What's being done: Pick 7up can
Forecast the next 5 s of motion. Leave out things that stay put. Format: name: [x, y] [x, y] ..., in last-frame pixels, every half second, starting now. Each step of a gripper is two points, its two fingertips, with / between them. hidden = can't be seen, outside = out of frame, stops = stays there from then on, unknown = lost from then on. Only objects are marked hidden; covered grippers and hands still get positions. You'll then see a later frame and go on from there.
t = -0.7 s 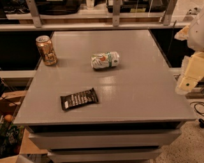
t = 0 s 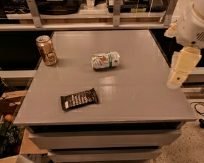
white and green 7up can: [106, 60] [106, 60] [106, 60] [106, 60] [106, 60] [106, 60] [106, 60] [106, 61] [106, 62] [107, 61] [107, 56]
robot gripper: [173, 86]/[172, 69] [160, 81]/[159, 64] [148, 75]/[146, 59] [136, 72]/[135, 56] [120, 68]/[118, 53] [111, 69]/[108, 54] [107, 72]/[105, 57] [106, 75]/[104, 59] [105, 74]/[103, 60] [105, 69]/[103, 59] [105, 64]/[104, 54]

